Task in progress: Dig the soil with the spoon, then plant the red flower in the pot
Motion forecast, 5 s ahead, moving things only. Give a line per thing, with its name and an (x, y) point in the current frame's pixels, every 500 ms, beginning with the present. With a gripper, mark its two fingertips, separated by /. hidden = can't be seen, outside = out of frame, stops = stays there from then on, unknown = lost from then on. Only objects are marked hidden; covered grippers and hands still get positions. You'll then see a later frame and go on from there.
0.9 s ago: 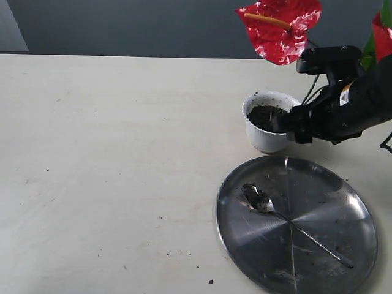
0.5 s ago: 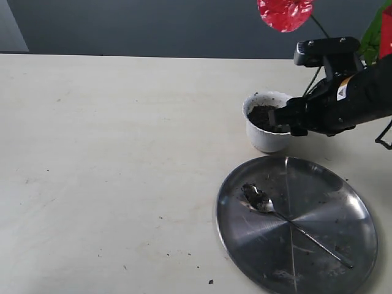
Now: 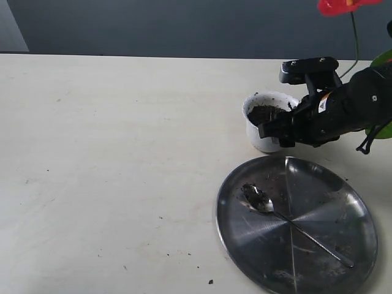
red artificial flower with green stems and leaves: (350, 67) (350, 68) (349, 68) (349, 71) (343, 75) (335, 80) (332, 86) stops
robot's right gripper: (274, 135)/(304, 130) (279, 128)/(311, 123) (288, 124)/(322, 119) (323, 97)/(337, 95) outside outside outside outside outside outside outside

